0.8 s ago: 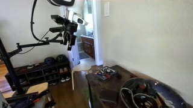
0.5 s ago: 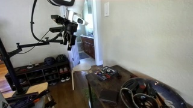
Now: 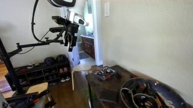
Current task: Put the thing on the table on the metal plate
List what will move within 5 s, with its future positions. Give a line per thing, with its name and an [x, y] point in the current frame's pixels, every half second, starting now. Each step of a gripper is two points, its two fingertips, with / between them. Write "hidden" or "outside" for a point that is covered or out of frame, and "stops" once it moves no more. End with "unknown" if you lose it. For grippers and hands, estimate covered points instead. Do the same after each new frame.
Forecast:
black two-finger gripper: [66, 46]/[70, 52] [74, 51]/[81, 55] [83, 55]/[93, 59] [92, 59]/[103, 62] [98, 61]/[111, 63] [104, 63]/[117, 64] [106, 65]/[119, 66] [108, 66]/[121, 67] [110, 69]/[124, 69] [114, 72]/[127, 72] [117, 75]/[129, 74]

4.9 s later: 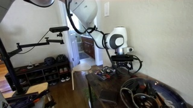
small dark red figurine: [119, 75] [121, 75] [124, 73] [126, 68] [131, 68] [136, 72] [138, 76] [139, 79] [141, 81] [143, 84] [142, 85]
black two-finger gripper: [116, 74]/[129, 74] [119, 75]/[127, 75] [121, 73]/[126, 73] [124, 69]/[129, 69] [128, 69]/[134, 68] [133, 73]/[140, 72] [134, 77]/[142, 76] [135, 80]/[143, 80] [136, 82]/[145, 82] [136, 82]/[148, 82] [126, 73]/[142, 73]

